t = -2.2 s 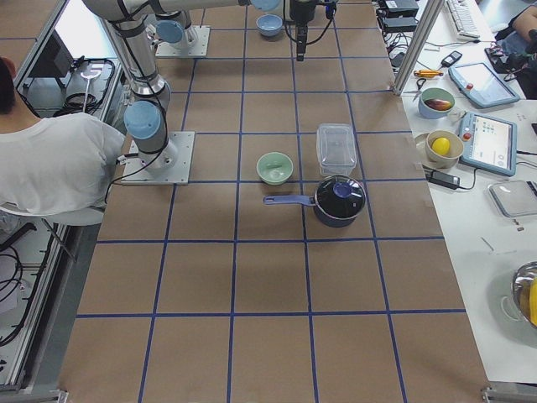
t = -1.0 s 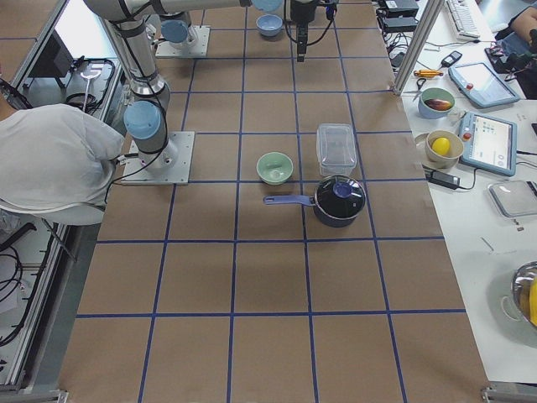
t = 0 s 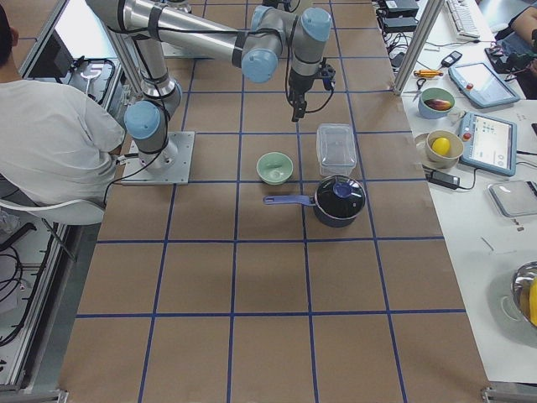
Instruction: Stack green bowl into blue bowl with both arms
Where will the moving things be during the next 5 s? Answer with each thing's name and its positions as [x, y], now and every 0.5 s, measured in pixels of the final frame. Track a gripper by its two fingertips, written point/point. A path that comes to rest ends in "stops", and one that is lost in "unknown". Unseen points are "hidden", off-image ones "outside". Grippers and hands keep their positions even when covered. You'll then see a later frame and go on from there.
green bowl: [274, 168] [274, 168] [274, 168] [274, 168] [275, 165] [281, 151] [286, 137] [290, 118] [291, 94] [292, 75] [290, 79]
blue bowl: hidden hidden hidden [284, 50] [285, 73] [286, 78] [287, 83] stops
left gripper: [294, 122]/[300, 118] [291, 146]/[296, 140] [287, 170]/[291, 162] [283, 192]/[286, 182] [281, 186]/[284, 178] [286, 172]/[288, 166] [290, 158]/[292, 153] [291, 136]/[293, 132] [290, 108]/[291, 104] [288, 85]/[290, 82] [288, 87]/[289, 84]
right gripper: [272, 30]/[274, 27] [276, 40]/[278, 37] [281, 49]/[283, 46] [285, 60]/[287, 57] [288, 78]/[290, 75] [294, 67]/[295, 64] [300, 57]/[300, 52] outside outside outside outside

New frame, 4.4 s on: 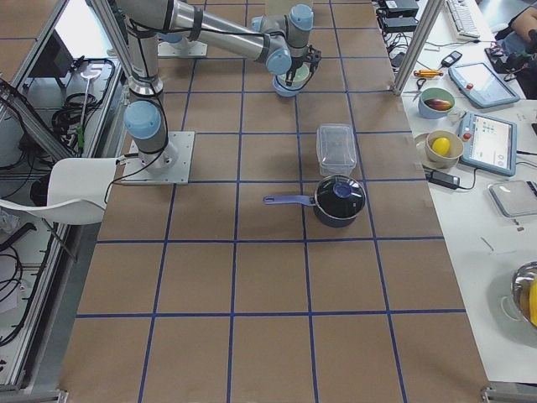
left gripper: [289, 85]/[290, 81] [288, 87]/[289, 84] [287, 89]/[289, 86] [288, 89]/[290, 86] [290, 90]/[292, 86] [290, 86]/[292, 82] [287, 74]/[288, 71] [283, 63]/[284, 59] [283, 57]/[284, 54] [290, 63]/[290, 59] [291, 63]/[292, 59]

